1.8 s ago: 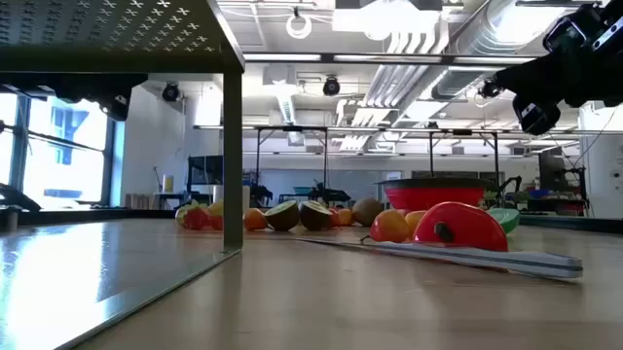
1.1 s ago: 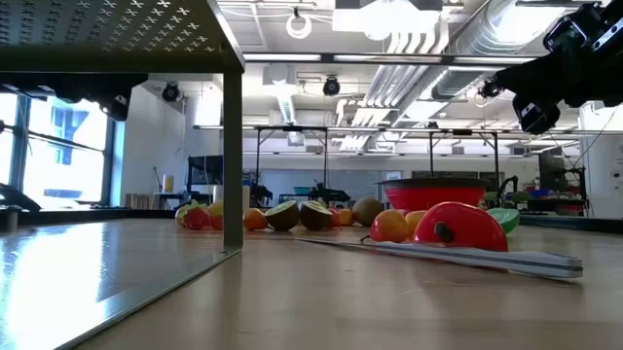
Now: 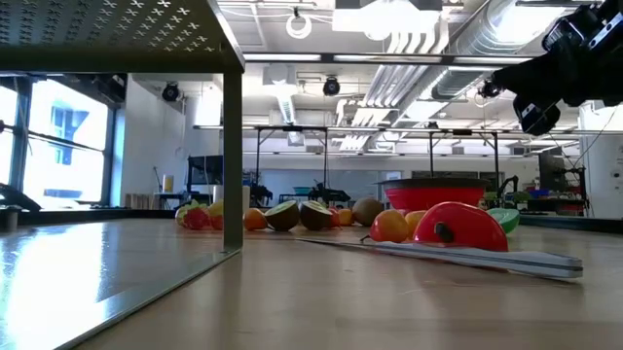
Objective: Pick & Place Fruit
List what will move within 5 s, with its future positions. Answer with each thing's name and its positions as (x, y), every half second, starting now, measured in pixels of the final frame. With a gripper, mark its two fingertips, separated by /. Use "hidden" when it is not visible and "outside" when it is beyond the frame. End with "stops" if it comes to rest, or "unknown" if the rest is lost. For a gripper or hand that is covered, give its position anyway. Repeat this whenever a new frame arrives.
robot's left gripper: (150, 40)/(150, 40) (158, 7)/(158, 7) outside outside outside outside outside outside outside outside outside
robot's right gripper: (493, 78)/(493, 78) (490, 36)/(490, 36) outside outside outside outside outside outside/(413, 9) (406, 14)/(419, 23) (409, 24)/(422, 33) (413, 34)/(424, 40)

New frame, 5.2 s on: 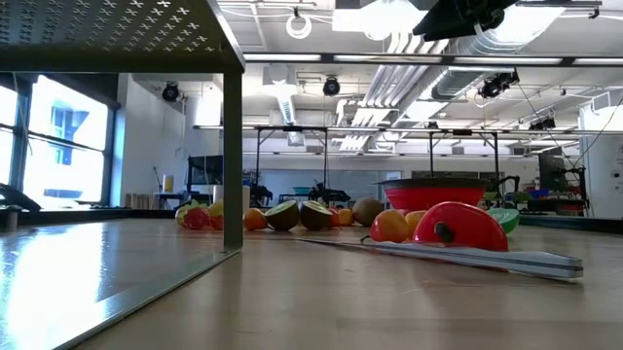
red collapsible colander: (434, 201) (434, 201) (434, 201) (434, 201) (434, 201) (434, 201) (440, 200) (449, 199) (437, 187) (405, 151) (375, 106)
robot's right gripper: (413, 34)/(424, 40) (414, 36)/(428, 42) (415, 77)/(430, 86) (424, 148)/(436, 146) (435, 187)/(443, 179) (437, 191)/(443, 183) (439, 190)/(441, 187) (438, 188)/(438, 187) (431, 175)/(431, 175) (391, 124)/(392, 124) (368, 81)/(369, 81)

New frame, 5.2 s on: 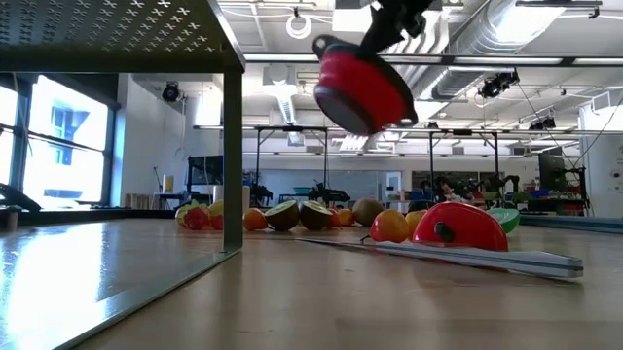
red collapsible colander: (363, 87) (343, 55) (322, 22) (284, 4) (245, 5) hidden hidden hidden hidden hidden hidden
robot's right gripper: (359, 56)/(360, 57) outside outside outside outside outside outside outside outside outside outside

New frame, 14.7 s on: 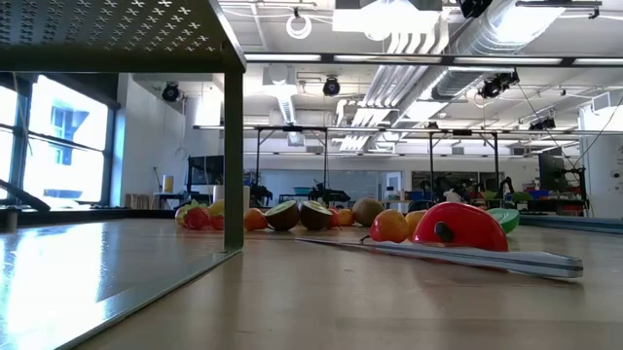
robot's right gripper: outside outside outside outside outside outside outside outside outside (424, 3)/(424, 3) (404, 23)/(404, 23)

